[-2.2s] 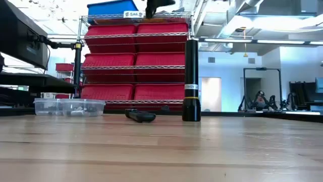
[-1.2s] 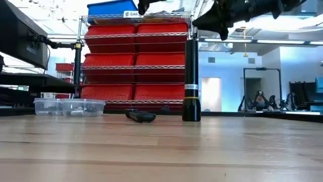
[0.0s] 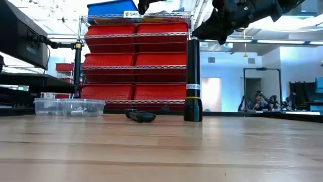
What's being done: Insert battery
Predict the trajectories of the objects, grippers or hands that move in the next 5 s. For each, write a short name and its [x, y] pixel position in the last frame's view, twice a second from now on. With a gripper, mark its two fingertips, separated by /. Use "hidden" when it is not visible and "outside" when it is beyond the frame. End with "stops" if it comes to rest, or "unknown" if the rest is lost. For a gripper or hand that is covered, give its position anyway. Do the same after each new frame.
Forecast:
battery: [91, 110] [91, 110] [91, 110] [91, 110] [91, 110] [92, 110] [93, 109] [94, 102] [121, 62] hidden hidden
left gripper: [167, 0]/[166, 0] [151, 15]/[149, 14] [93, 74]/[84, 74] [94, 98]/[84, 98] [99, 104]/[89, 104] [98, 110]/[87, 110] [96, 111]/[90, 111] [97, 103]/[93, 103] [124, 63]/[120, 64] [161, 16]/[159, 16] [175, 0]/[174, 0]
right gripper: [192, 34]/[192, 32] [191, 17]/[189, 6] [197, 16]/[195, 5] [198, 19]/[196, 7] [198, 20]/[196, 8] [198, 20]/[196, 8] [198, 20]/[196, 8] [198, 20]/[196, 8] [198, 19]/[195, 7] [189, 7]/[188, 2] [183, 0]/[183, 0]

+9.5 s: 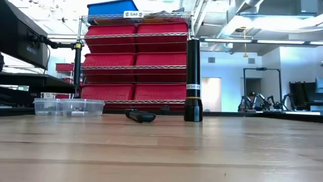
black flashlight: [193, 81] [193, 81] [193, 81] [193, 81] [190, 81] [187, 81] stops
battery: hidden [188, 12] [189, 23] [190, 33] [190, 41] hidden hidden hidden hidden hidden hidden
battery: [79, 111] [79, 111] [79, 111] [79, 111] [79, 111] [79, 111] [79, 111] [79, 111] [79, 111] [80, 109] [115, 62]
left gripper: outside [192, 7]/[191, 4] [194, 18]/[194, 15] [194, 28]/[194, 25] [193, 38]/[194, 35] [190, 39]/[193, 33] [154, 28]/[154, 22] [89, 85]/[85, 83] [84, 102]/[80, 100] [82, 110]/[78, 109] [116, 63]/[113, 61]
right gripper: outside [216, 8]/[214, 0] [214, 11]/[212, 0] [214, 10]/[212, 0] [215, 11]/[213, 0] [216, 12]/[213, 0] [217, 15]/[215, 1] [218, 36]/[216, 24] [218, 37]/[216, 24] [218, 37]/[216, 24] [216, 15]/[214, 9]

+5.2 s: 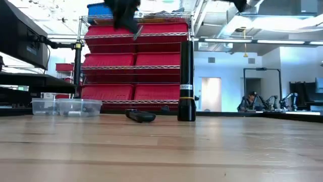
battery: [138, 32] hidden hidden hidden hidden hidden hidden hidden hidden [182, 5] [183, 11]
left gripper: [138, 33]/[136, 31] outside outside outside outside [176, 0]/[175, 0] [176, 0]/[175, 0] [176, 0]/[175, 0] [179, 0]/[178, 0] [187, 0]/[186, 0] [191, 6]/[190, 5]
right gripper: [215, 0]/[212, 0] [178, 0]/[178, 0] outside outside outside [179, 0]/[179, 0] [180, 0]/[180, 0] [180, 0]/[180, 0] outside [225, 34]/[224, 22] [216, 31]/[217, 17]

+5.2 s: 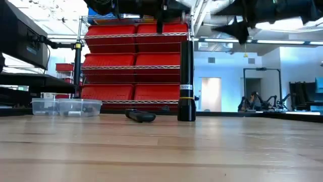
battery: [183, 15] [187, 1] [186, 2] [185, 2] [186, 1] [186, 1] hidden hidden hidden hidden [189, 31]
left gripper: [191, 10]/[190, 8] [192, 0]/[191, 0] [192, 0]/[191, 0] [192, 0]/[190, 0] [190, 0]/[189, 0] [189, 0]/[188, 0] [188, 0]/[186, 0] [186, 0]/[185, 0] [184, 2]/[183, 1] [179, 6]/[178, 2] [174, 10]/[174, 3]
right gripper: [211, 29]/[213, 14] [188, 4]/[189, 0] [181, 0]/[183, 0] [183, 0]/[183, 0] [183, 0]/[183, 0] [183, 0]/[184, 0] [183, 0]/[183, 0] [182, 0]/[183, 0] [182, 4]/[182, 4] [182, 14]/[183, 13] [183, 23]/[183, 22]

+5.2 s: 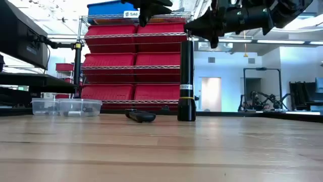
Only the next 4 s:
battery: [189, 31] [188, 35] [188, 38] [188, 38] hidden hidden hidden hidden hidden
left gripper: [172, 12]/[173, 4] [172, 12]/[173, 4] [172, 12]/[173, 4] [172, 12]/[173, 4] [159, 26]/[159, 19] [126, 62]/[124, 57] [94, 97]/[88, 96] [86, 111]/[80, 110] [84, 112]/[80, 111]
right gripper: [183, 27]/[184, 25] [183, 33]/[183, 31] [182, 36]/[183, 34] [183, 35]/[183, 31] [187, 34]/[186, 27] [194, 32]/[193, 23] [202, 29]/[200, 20] [204, 30]/[203, 22] [205, 31]/[203, 23]

